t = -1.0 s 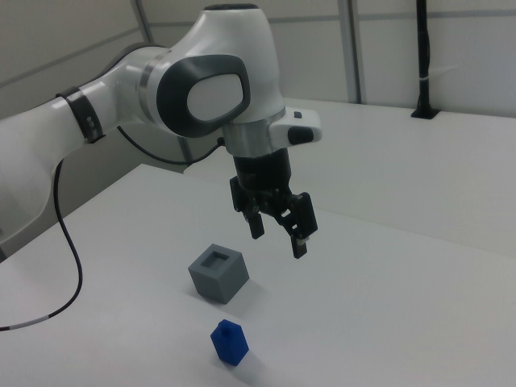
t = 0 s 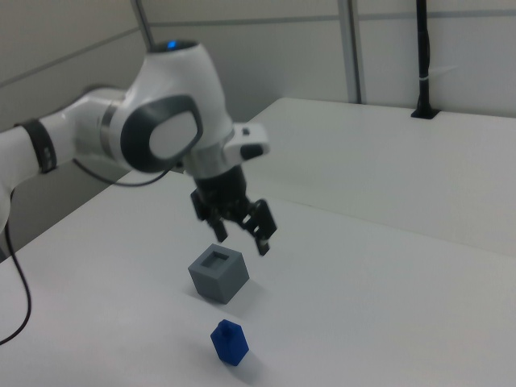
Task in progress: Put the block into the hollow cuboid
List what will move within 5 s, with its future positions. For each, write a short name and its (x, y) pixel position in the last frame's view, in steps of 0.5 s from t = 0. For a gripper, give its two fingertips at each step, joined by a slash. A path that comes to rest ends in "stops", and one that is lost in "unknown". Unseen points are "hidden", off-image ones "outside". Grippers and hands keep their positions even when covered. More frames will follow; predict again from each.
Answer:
blue block: (230, 343) (230, 343) (230, 343) (230, 342) (224, 301) (214, 243) (212, 246) (210, 249) stops
gripper: (264, 252)/(226, 241) (240, 293)/(202, 285) (253, 329)/(216, 324) (244, 346)/(217, 344) (239, 325)/(218, 324) (219, 248)/(198, 245) (212, 243)/(193, 240) (215, 250)/(196, 247) (212, 255)/(193, 252) (221, 249)/(188, 242) (230, 232)/(196, 223)

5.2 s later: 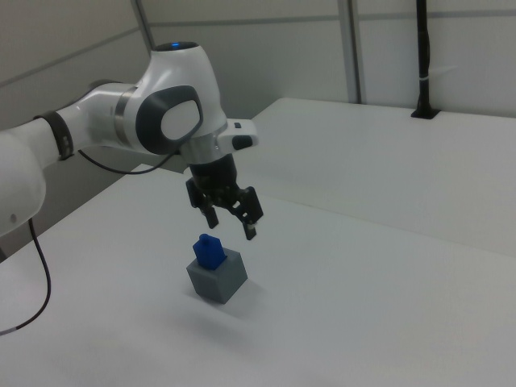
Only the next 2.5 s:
gripper: (251, 237)/(217, 227) (261, 241)/(227, 233) (264, 242)/(229, 233) (264, 242)/(230, 233) (265, 242)/(230, 233) (269, 243)/(234, 234)

